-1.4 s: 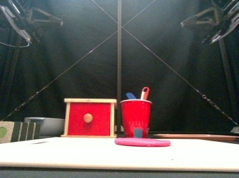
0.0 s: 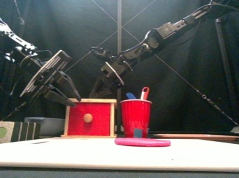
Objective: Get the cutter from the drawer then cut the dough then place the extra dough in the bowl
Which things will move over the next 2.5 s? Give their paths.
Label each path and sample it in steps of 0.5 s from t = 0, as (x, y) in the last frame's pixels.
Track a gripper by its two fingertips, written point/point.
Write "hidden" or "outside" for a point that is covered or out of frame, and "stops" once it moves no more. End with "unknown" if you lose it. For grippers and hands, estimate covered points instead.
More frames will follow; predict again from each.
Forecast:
red drawer with wooden knob: (89, 119) (89, 119) (89, 119) (89, 119) (88, 119) (84, 119)
left gripper: (80, 100)/(75, 106) (87, 109)/(77, 119) (94, 114)/(81, 126) (94, 116)/(85, 125) (92, 116)/(84, 124) (89, 116)/(80, 125)

